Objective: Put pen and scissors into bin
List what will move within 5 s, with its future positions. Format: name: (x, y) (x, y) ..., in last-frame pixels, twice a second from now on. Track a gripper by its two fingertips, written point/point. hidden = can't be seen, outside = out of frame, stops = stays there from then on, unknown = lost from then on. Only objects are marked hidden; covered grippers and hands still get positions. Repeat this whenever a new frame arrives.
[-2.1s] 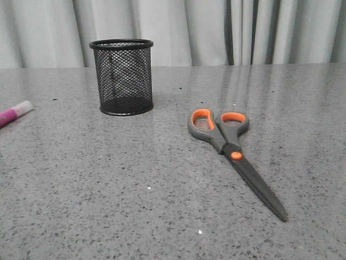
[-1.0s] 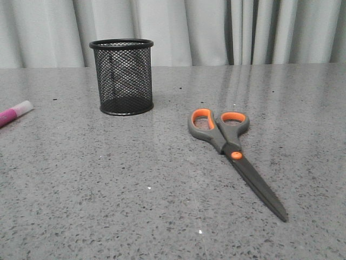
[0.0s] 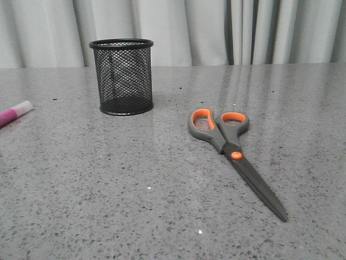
robot's left gripper: outside outside outside outside outside outside outside outside outside outside (10, 123)/(33, 121)

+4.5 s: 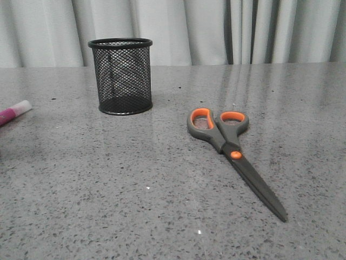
pink pen: (14, 114) (11, 114) (8, 114) (29, 96) (78, 57) (125, 21) (124, 41) (124, 60) (123, 67) stops
robot's left gripper: outside (12, 123)/(35, 121) (23, 141)/(44, 140) (64, 85)/(69, 84) outside (153, 4)/(157, 1) (151, 35)/(167, 28) outside outside outside outside

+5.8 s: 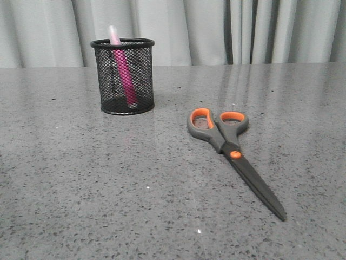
grey and orange scissors: (234, 153) (234, 153) (234, 153) (235, 152) (235, 151) (235, 150) (234, 151) (234, 151) (234, 151) (237, 146) (238, 130)
robot's right gripper: outside outside (230, 17)/(268, 30) (206, 118)/(246, 118) (201, 135)/(238, 130) (201, 140)/(238, 134) (204, 118)/(241, 113) (207, 122)/(247, 118) (205, 138)/(245, 133) (210, 149)/(238, 144) (215, 79)/(234, 78)

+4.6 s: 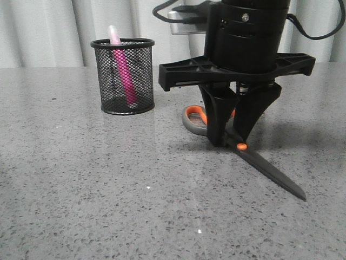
pink pen: (123, 67) (123, 67) (124, 67) (126, 66) (131, 66) (134, 66) stops
grey and orange scissors: (238, 145) (238, 130) hidden (106, 18) (113, 36) (116, 45) stops
robot's right gripper: (215, 147)/(233, 143) outside outside outside (102, 29)/(115, 29) (107, 30)/(121, 31) (98, 7)/(130, 12) outside outside stops

